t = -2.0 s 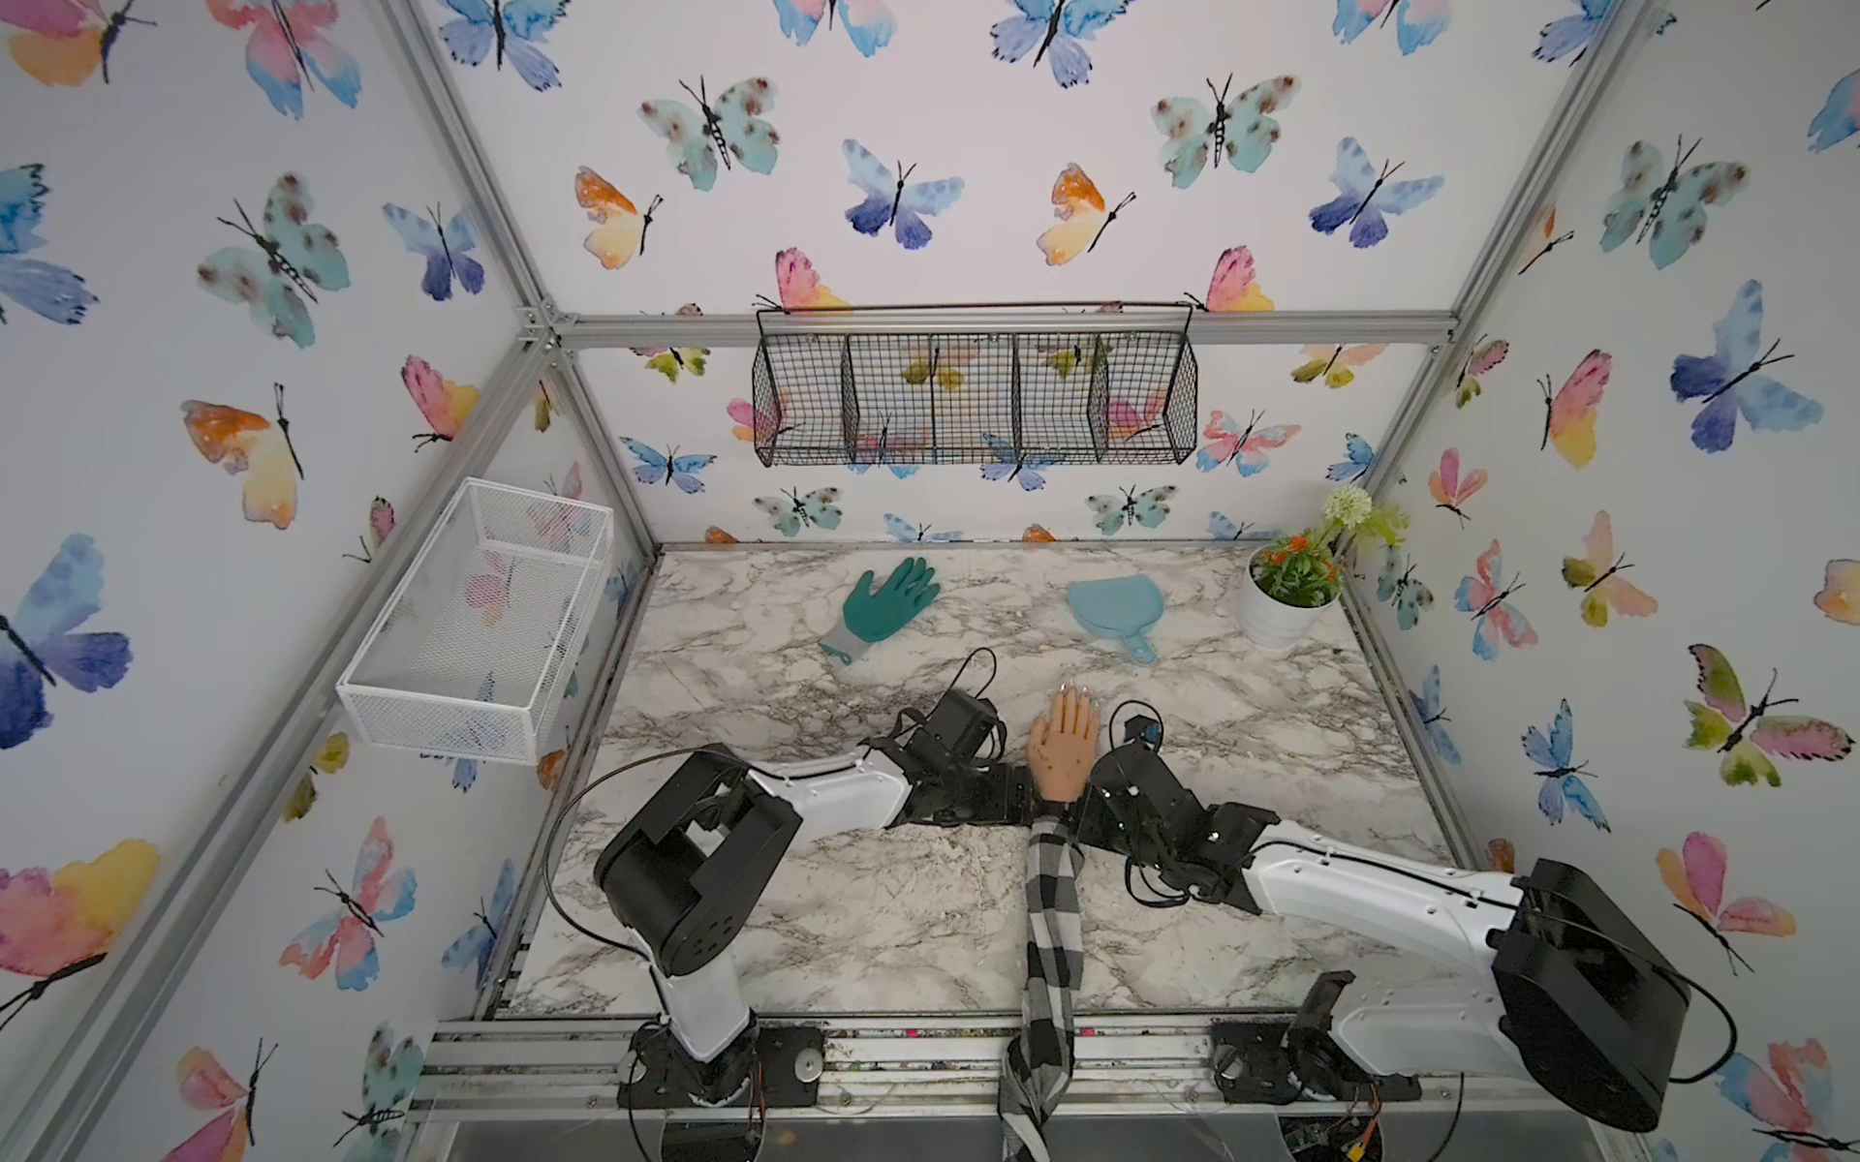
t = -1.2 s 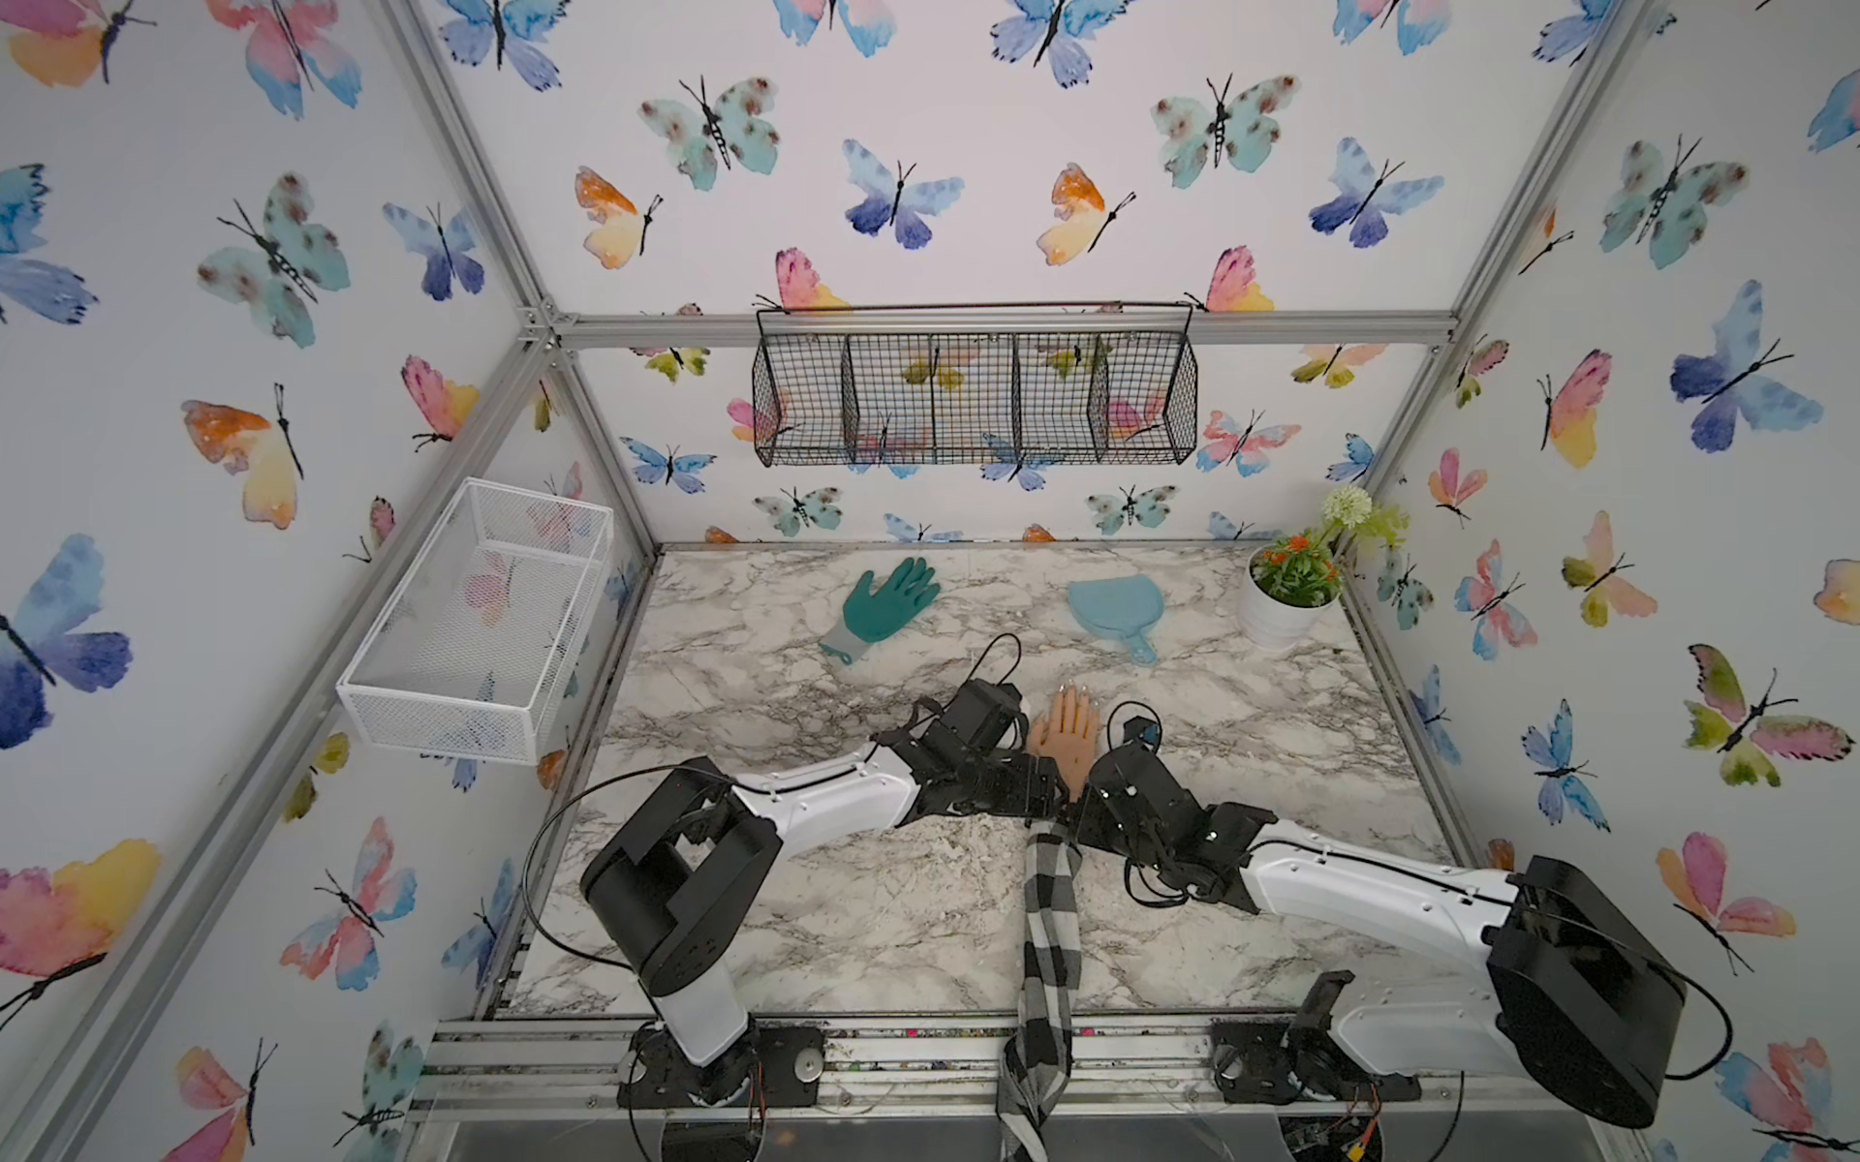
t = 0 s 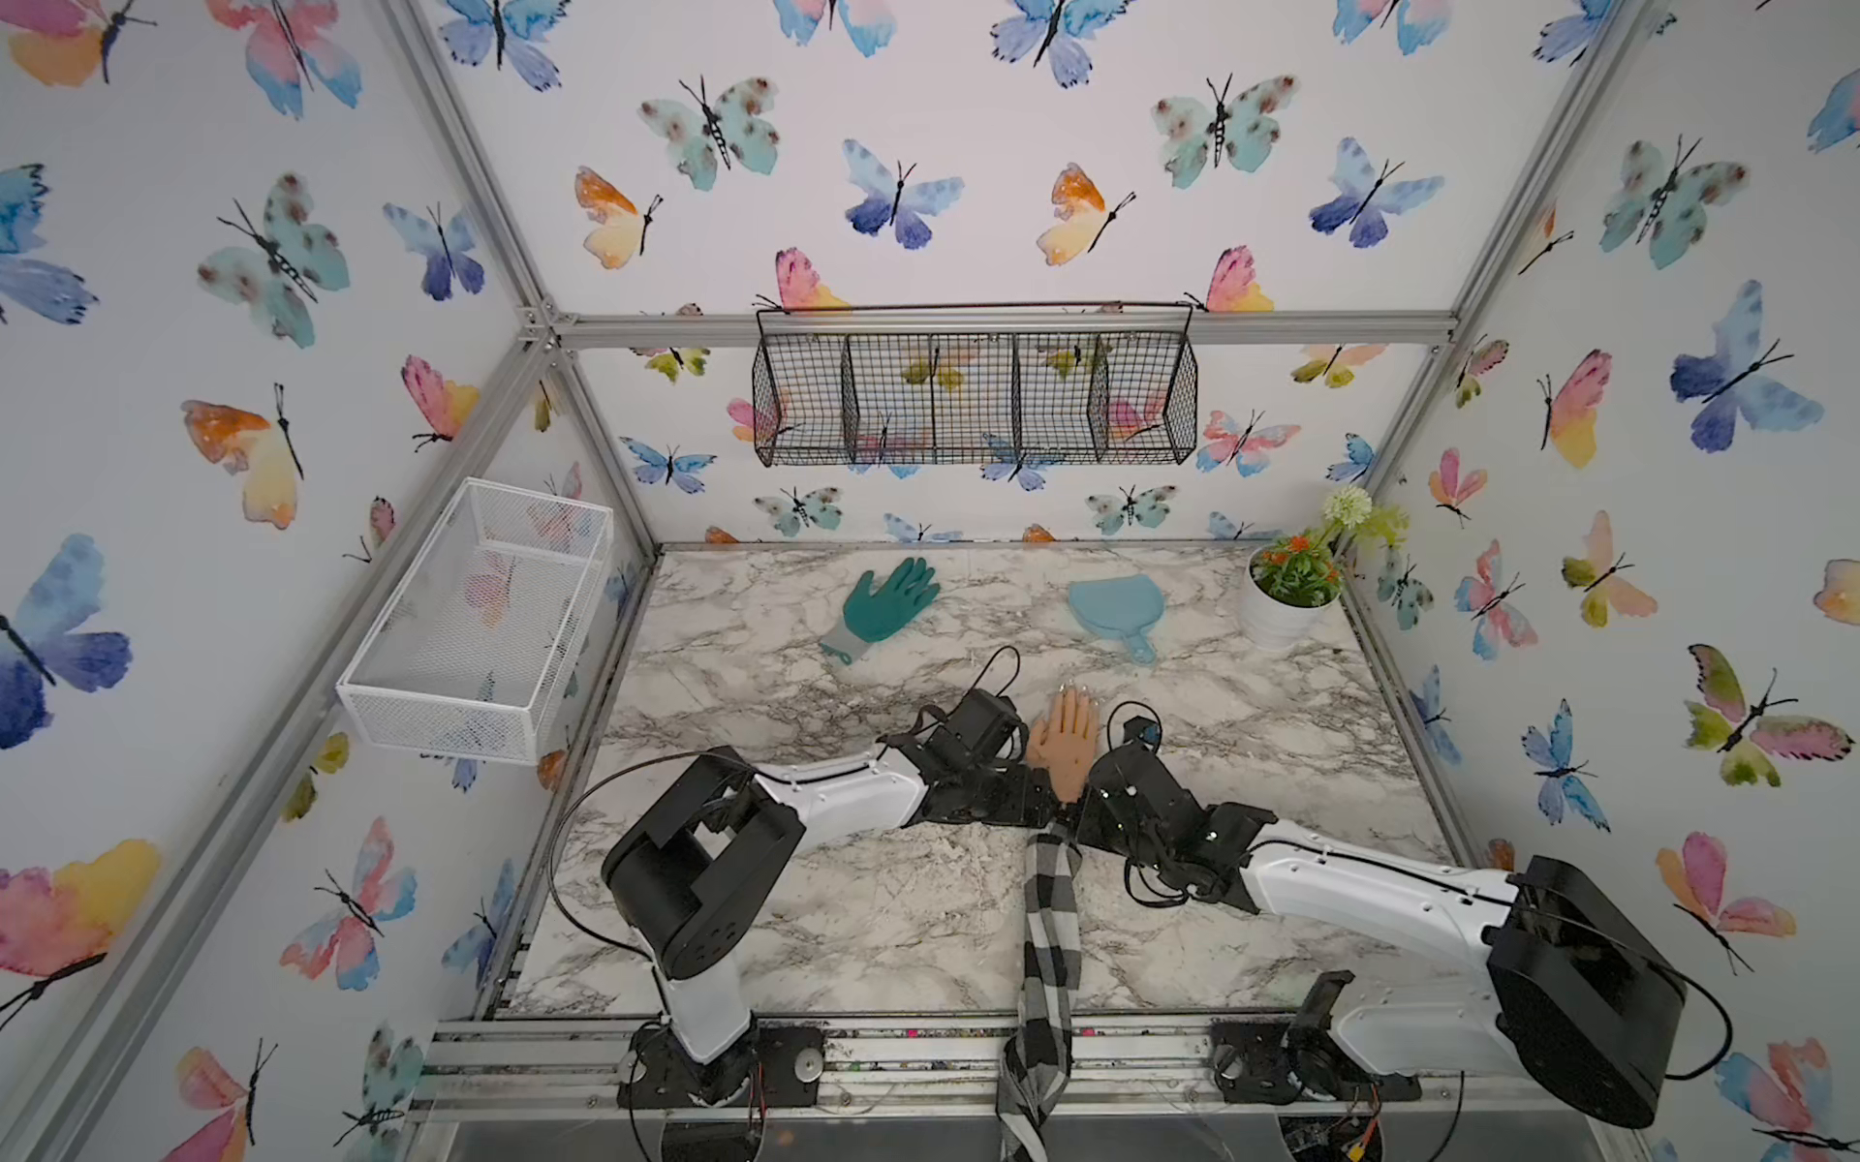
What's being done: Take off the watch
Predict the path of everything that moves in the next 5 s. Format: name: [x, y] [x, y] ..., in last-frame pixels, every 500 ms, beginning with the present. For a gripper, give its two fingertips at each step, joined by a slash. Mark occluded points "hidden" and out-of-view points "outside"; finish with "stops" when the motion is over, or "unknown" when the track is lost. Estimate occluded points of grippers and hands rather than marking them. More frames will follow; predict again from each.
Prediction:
left gripper: [1058, 813]/[1058, 802] [1055, 813]/[1055, 802] [1048, 812]/[1048, 800] [1042, 809]/[1042, 798] [1039, 806]/[1039, 795] [1035, 803]/[1034, 785] [1029, 798]/[1026, 764] [1025, 799]/[1021, 758] [1016, 793]/[1010, 752] [1011, 787]/[1006, 747] [1003, 784]/[996, 743]
right gripper: [1067, 828]/[1069, 810] [1057, 813]/[1060, 794] [1055, 809]/[1058, 787] [1053, 806]/[1057, 784] [1048, 802]/[1053, 784] [1044, 797]/[1047, 783] [1039, 792]/[1042, 780] [1028, 787]/[1031, 775] [1013, 773]/[1016, 761] [1043, 788]/[1047, 764] [1079, 811]/[1084, 770]

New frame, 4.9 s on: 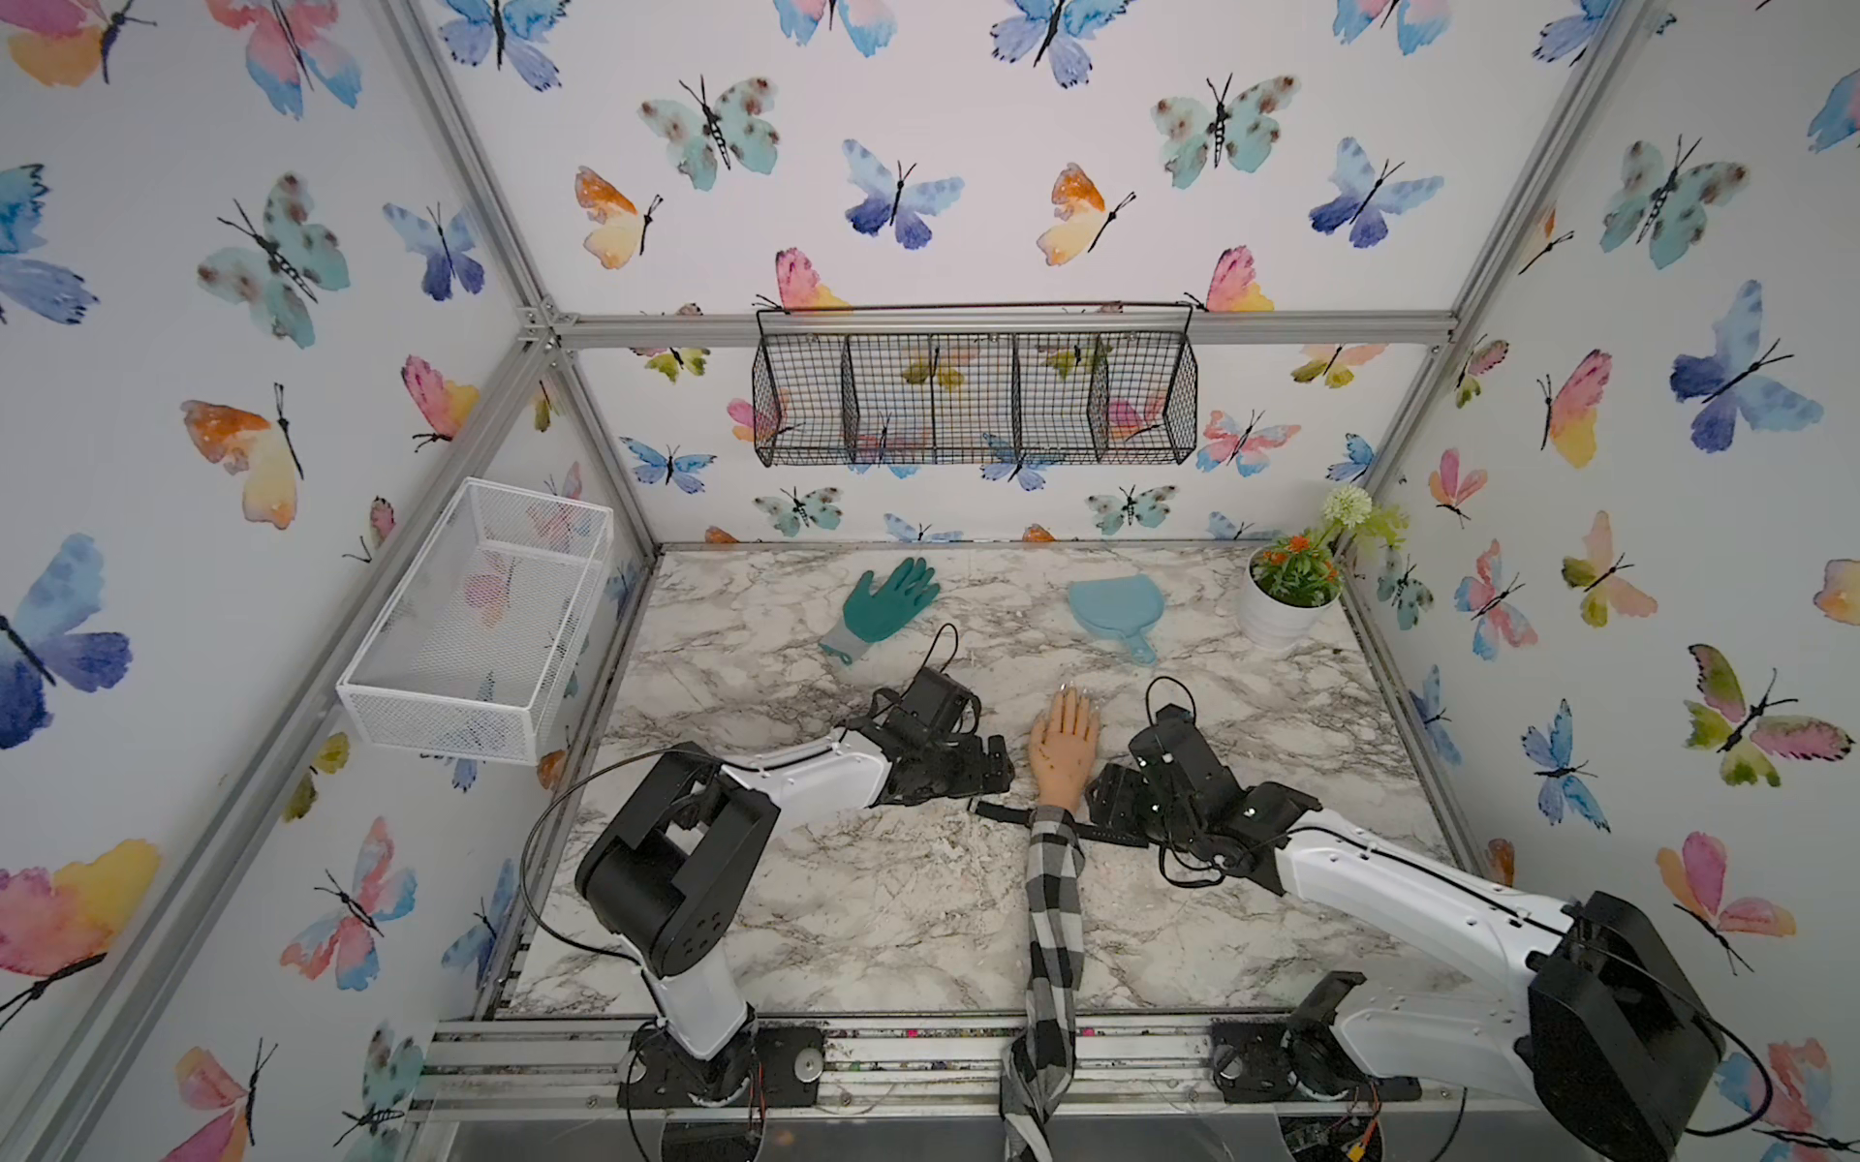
black-strap wristwatch: [1058, 825] [1058, 825] [1058, 825] [1058, 825] [1058, 825] [1058, 825] [1057, 825] [1055, 822] [1017, 795] [958, 764] [902, 750]
left gripper: [1011, 787]/[1006, 747] [968, 770]/[956, 729] [953, 747]/[939, 709] [997, 784]/[985, 749] [994, 801]/[986, 770] [1004, 811]/[1000, 788] [999, 812]/[999, 800] [997, 805]/[997, 793] [979, 776]/[979, 764] [939, 753]/[939, 741] [880, 747]/[879, 736]
right gripper: [1090, 819]/[1096, 779] [1035, 779]/[1035, 735] [1003, 784]/[1003, 738] [1035, 802]/[1035, 755] [1049, 799]/[1049, 752] stops

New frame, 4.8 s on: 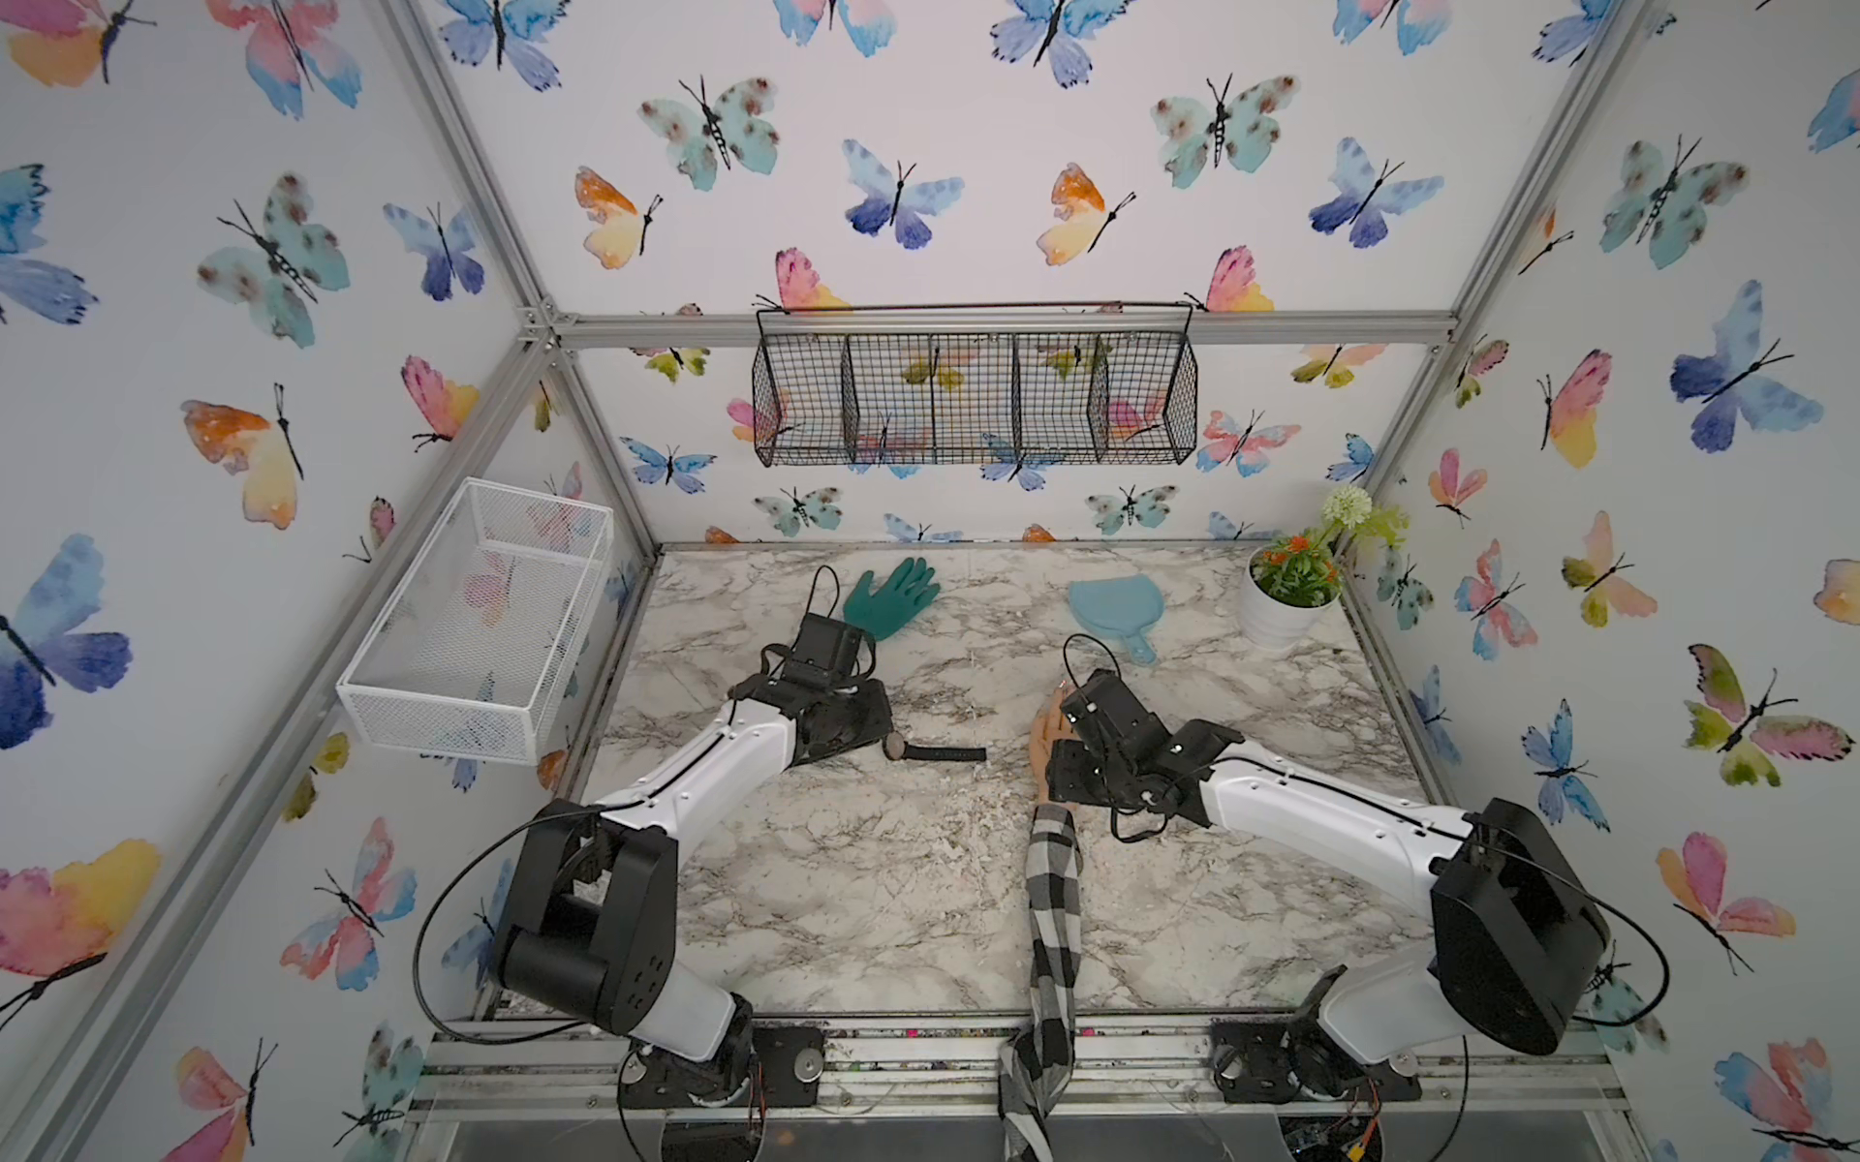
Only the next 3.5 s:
left gripper: [886, 738]/[886, 726] [870, 761]/[868, 750] [847, 783]/[859, 752] [831, 729]/[852, 703] [788, 701]/[830, 675] [681, 717]/[775, 686] [674, 752]/[770, 718] [683, 726]/[779, 703]
right gripper: [1046, 796]/[1049, 749] [1044, 796]/[1049, 749] [1043, 794]/[1047, 748] [1069, 752]/[1075, 706] [1163, 695]/[1208, 666] [1213, 711]/[1320, 726] [1218, 718]/[1322, 749] [1218, 694]/[1328, 723]

